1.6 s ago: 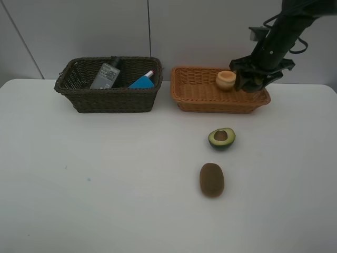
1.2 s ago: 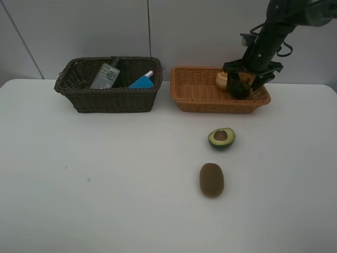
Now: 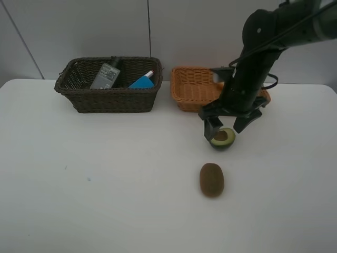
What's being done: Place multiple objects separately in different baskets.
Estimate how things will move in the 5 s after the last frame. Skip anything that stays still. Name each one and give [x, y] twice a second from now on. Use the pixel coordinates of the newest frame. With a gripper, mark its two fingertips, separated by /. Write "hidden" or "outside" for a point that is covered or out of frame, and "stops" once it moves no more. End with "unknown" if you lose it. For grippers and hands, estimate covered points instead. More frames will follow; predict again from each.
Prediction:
green avocado half: [222, 139] [222, 139] [222, 140] [221, 141] [219, 137] [225, 128] [211, 83] [194, 80] [184, 80] stops
black robot gripper: [209, 140]/[237, 132] [206, 143]/[236, 139] [203, 146]/[234, 146] [201, 149]/[232, 151] [203, 146]/[232, 147] [210, 136]/[235, 136] [198, 92]/[221, 89] [191, 90]/[216, 84] [199, 100]/[228, 93] [209, 127]/[243, 123] [210, 172]/[246, 171]

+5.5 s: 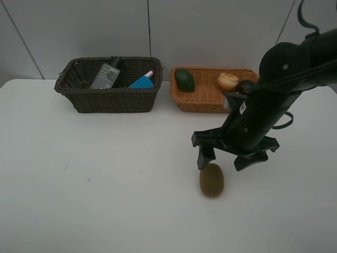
brown kiwi: [212, 180] [212, 180] [215, 181] [224, 163] [231, 119] [221, 84] [218, 89] [217, 92] [217, 95] stops
black robot gripper: [201, 169]/[237, 170] [197, 182]/[232, 182] [200, 185]/[230, 184] [209, 168]/[236, 164] [216, 124]/[241, 118] [208, 87]/[231, 81] [219, 90]/[243, 86] [264, 97]/[285, 94] [309, 104]/[327, 103] outside outside

